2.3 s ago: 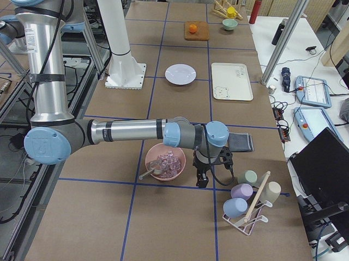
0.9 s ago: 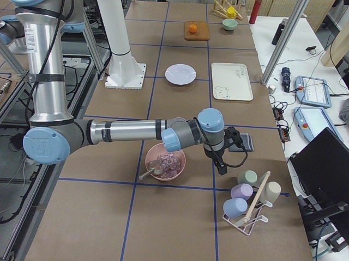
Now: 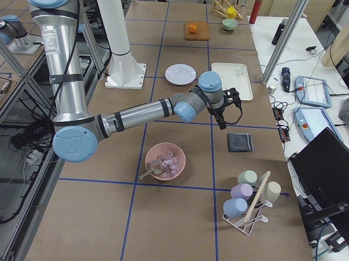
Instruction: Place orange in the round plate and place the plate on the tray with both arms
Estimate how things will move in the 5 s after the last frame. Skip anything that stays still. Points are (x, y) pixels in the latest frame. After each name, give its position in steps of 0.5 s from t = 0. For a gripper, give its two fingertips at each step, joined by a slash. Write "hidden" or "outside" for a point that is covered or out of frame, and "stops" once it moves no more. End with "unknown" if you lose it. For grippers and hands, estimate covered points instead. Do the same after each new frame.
orange: (193, 28) (193, 28) (193, 28) (193, 28) (193, 29) (197, 29) (200, 36) (200, 47) hidden hidden hidden
robot's left gripper: (207, 1)/(204, 6) (201, 17)/(198, 21) (196, 23)/(194, 27) (193, 27)/(190, 31) (193, 29)/(191, 33) (197, 29)/(194, 32) (202, 35)/(201, 37) (198, 48)/(198, 52) (186, 62)/(186, 67) (182, 71)/(182, 77) (181, 70)/(181, 78)
robot's right gripper: (216, 110)/(221, 125) (210, 98)/(211, 112) (207, 97)/(208, 111) stops

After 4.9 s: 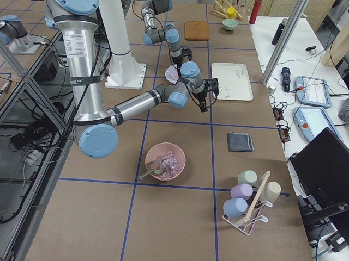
robot's left gripper: (181, 70)/(181, 78) (183, 64)/(183, 71) (198, 41)/(197, 48) (211, 18)/(207, 25) (210, 2)/(206, 8) outside outside stops
robot's right gripper: (205, 97)/(206, 111) (207, 93)/(206, 107) (204, 80)/(201, 94) (196, 71)/(190, 83) (190, 65)/(183, 78) (180, 66)/(173, 78) (173, 74)/(168, 84) (173, 76)/(169, 82) (174, 77)/(171, 82) (176, 76)/(172, 82) (177, 78)/(175, 81)

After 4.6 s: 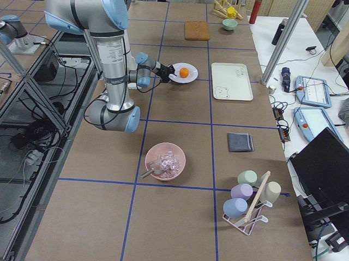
orange: (184, 72) (188, 69) (191, 67) (197, 64) (213, 67) (230, 69) (237, 72) (236, 75) (236, 77) hidden hidden
round white plate: (182, 73) (185, 70) (189, 67) (193, 64) (209, 66) (225, 68) (232, 71) (232, 75) (232, 78) stops
robot's right gripper: (176, 76)/(173, 81) (177, 77)/(176, 80) (183, 70)/(183, 71) (188, 64)/(187, 65) (201, 60)/(200, 60) (219, 66)/(219, 67) (228, 72)/(228, 72) (229, 69)/(225, 74) (226, 68)/(219, 79) (225, 80)/(221, 90) (229, 96)/(231, 107)

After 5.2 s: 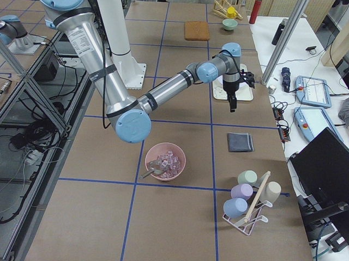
robot's right gripper: (229, 107)/(233, 118) (217, 136)/(224, 151) (196, 155)/(201, 173) (194, 157)/(199, 175) (195, 157)/(199, 174) (194, 158)/(198, 176) (194, 159)/(198, 177) (196, 156)/(200, 174) (197, 154)/(202, 172) (198, 152)/(203, 170) (198, 151)/(203, 169)

